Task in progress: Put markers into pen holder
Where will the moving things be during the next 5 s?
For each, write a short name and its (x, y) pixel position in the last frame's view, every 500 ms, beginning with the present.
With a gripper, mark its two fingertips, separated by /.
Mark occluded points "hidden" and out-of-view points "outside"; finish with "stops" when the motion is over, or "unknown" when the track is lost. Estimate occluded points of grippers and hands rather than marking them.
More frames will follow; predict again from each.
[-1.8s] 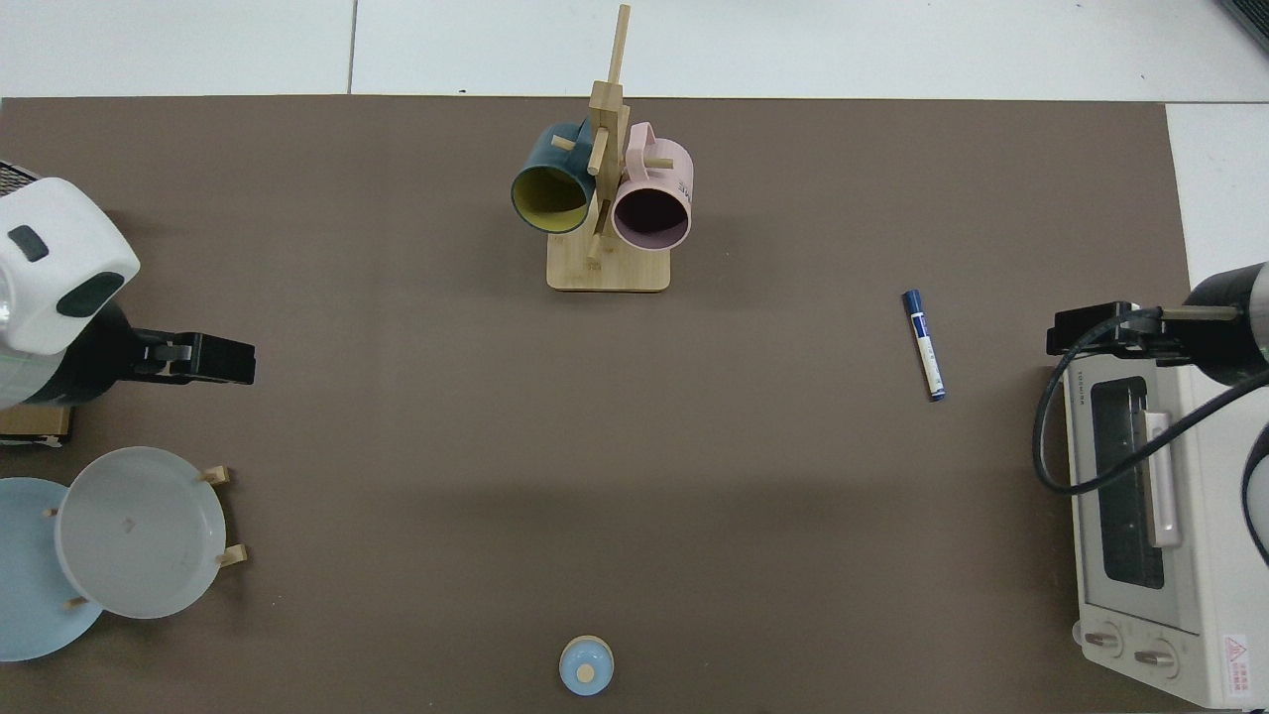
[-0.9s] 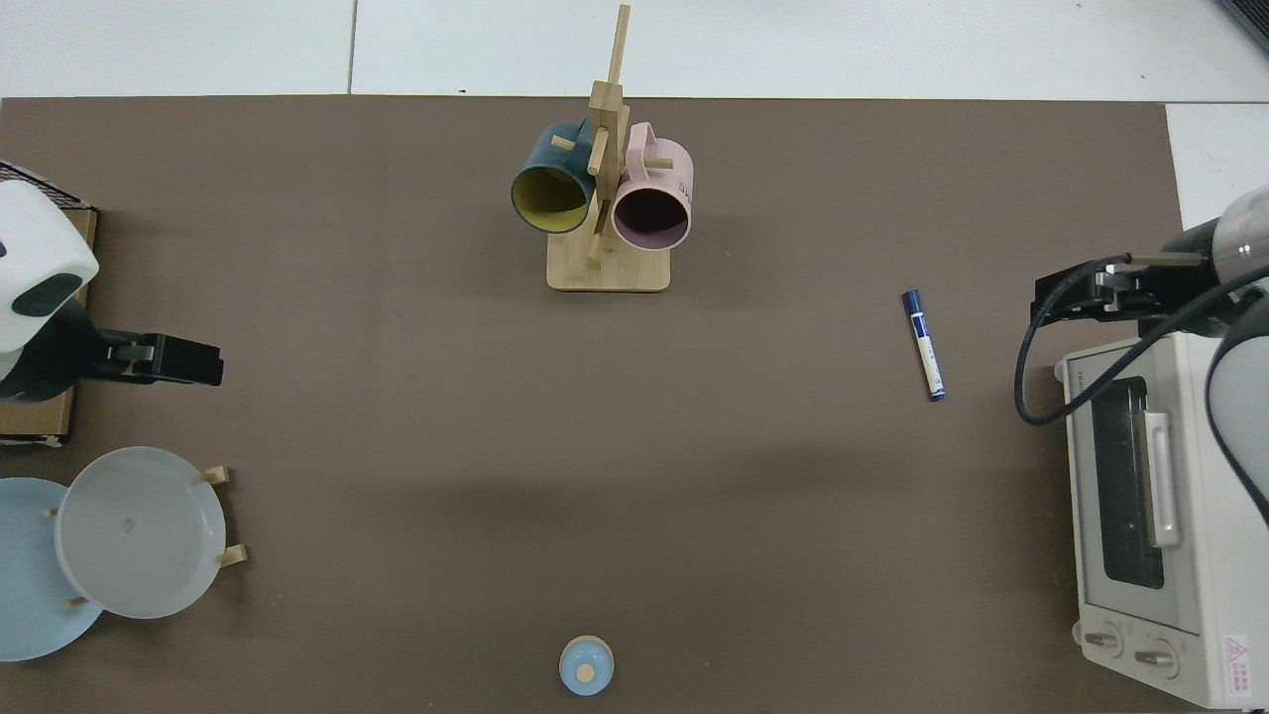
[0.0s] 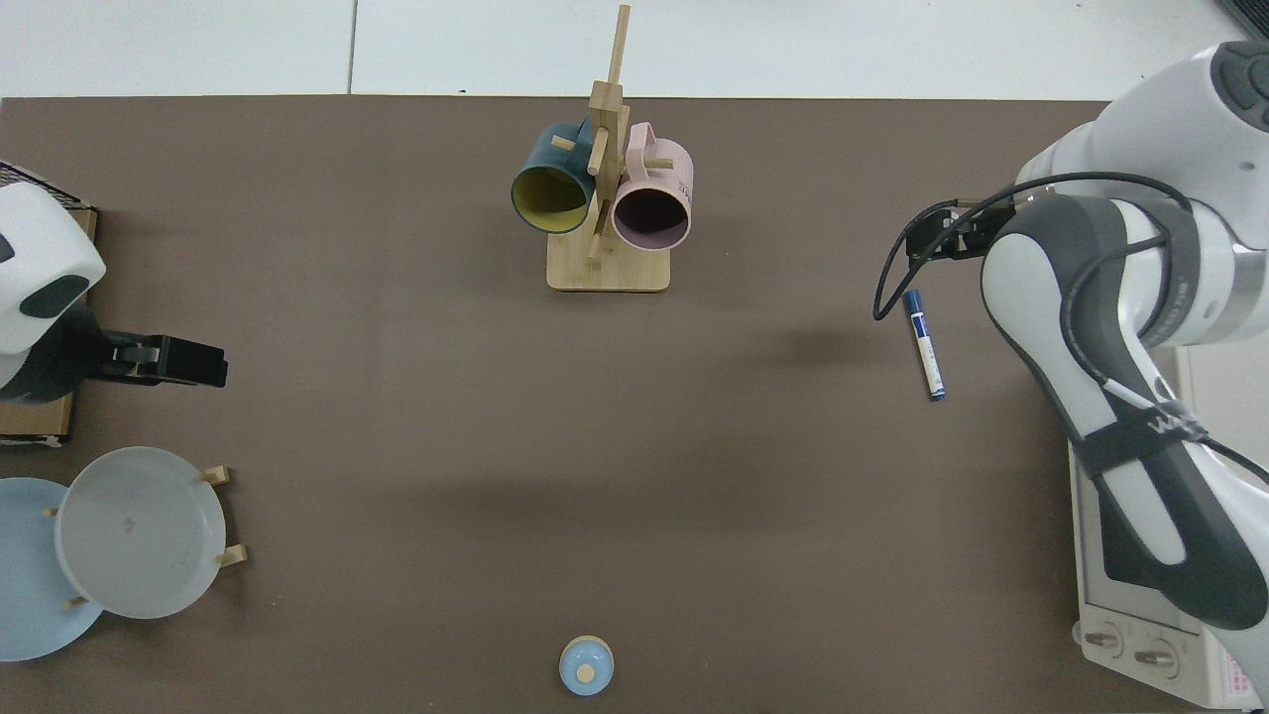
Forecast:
blue and white marker: (924, 345) (924, 345) (924, 345) (924, 345) (921, 345) (914, 347) (894, 365) (797, 388) (740, 420) (720, 438) (698, 448)
robot's left gripper: (220, 373)/(115, 368) (221, 373)/(116, 368) (221, 371)/(117, 365) (222, 370)/(118, 365) (223, 370)/(119, 364) (230, 367)/(125, 362) (231, 361)/(127, 356) (260, 350)/(156, 341) (382, 385)/(288, 348) (508, 468)/(426, 409) (575, 529)/(491, 465)
robot's right gripper: (990, 272)/(911, 264) (960, 279)/(889, 275) (947, 308)/(880, 308) (941, 311)/(897, 310) (921, 311)/(909, 311) (915, 311)/(902, 310) (907, 319)/(892, 316) (823, 343)/(809, 335) (761, 387)/(747, 376) (758, 395)/(744, 383) (737, 404)/(722, 392)

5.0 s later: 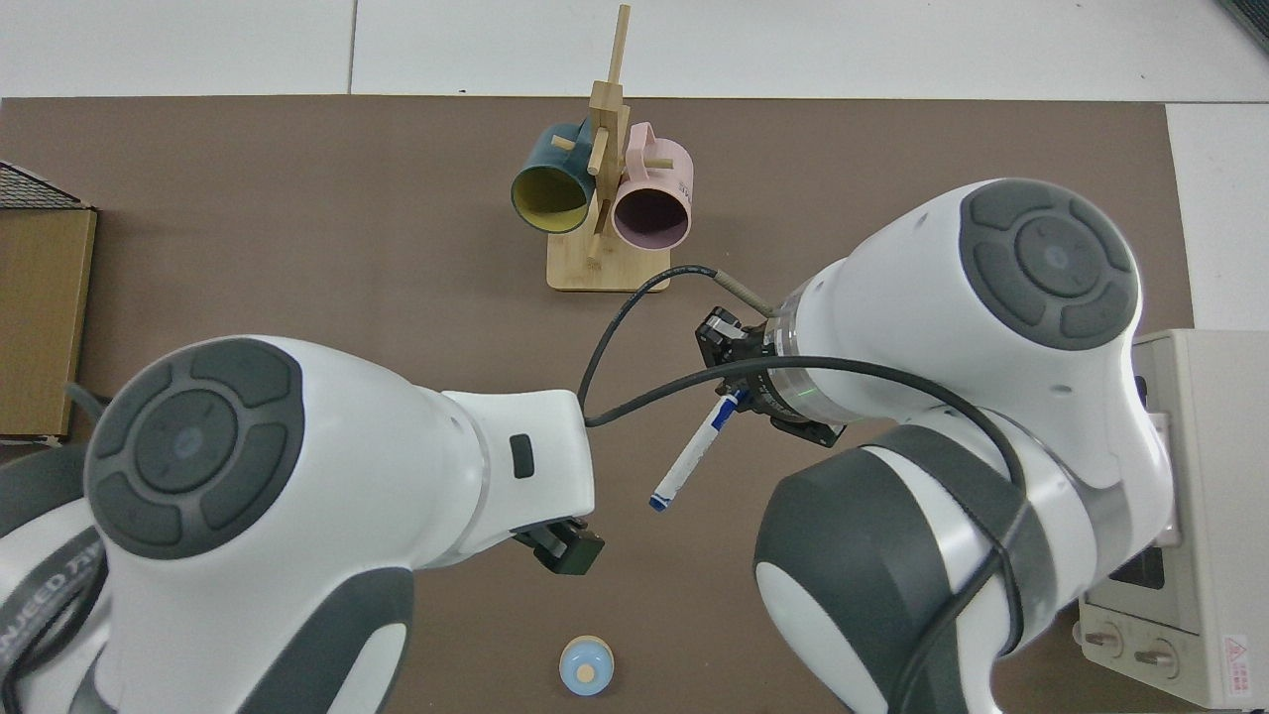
blue and white marker: (698, 448) (699, 448) (694, 447) (683, 444) (679, 443) (666, 439) (561, 446) hidden (10, 337) hidden hidden
robot's left gripper: (575, 529)/(491, 465) (691, 556)/(598, 490) (691, 525)/(604, 473) (677, 500)/(609, 462) (667, 491)/(635, 475) (664, 488)/(643, 479) (554, 499)/(533, 490) (319, 517)/(297, 504) outside outside outside
robot's right gripper: (737, 404)/(722, 392) (747, 398)/(733, 386) (731, 406)/(717, 393) (723, 401)/(708, 388) (720, 398)/(706, 385) (719, 399)/(700, 381) (799, 396)/(728, 325) (1012, 327)/(923, 301) (1127, 289)/(1034, 317) (1144, 308)/(1047, 334) (1145, 308)/(1048, 336)

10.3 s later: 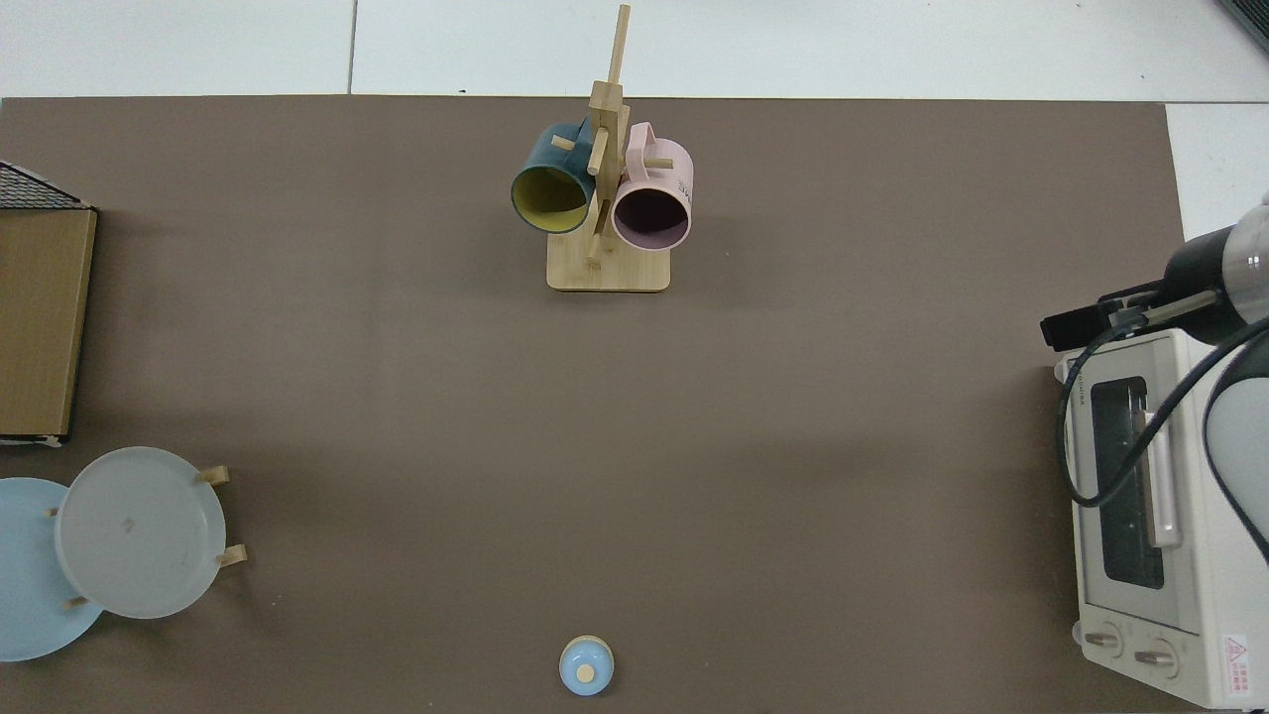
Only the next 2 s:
robot's left gripper: outside outside (195, 356)/(66, 349) (247, 316)/(128, 324) (136, 308)/(27, 306)

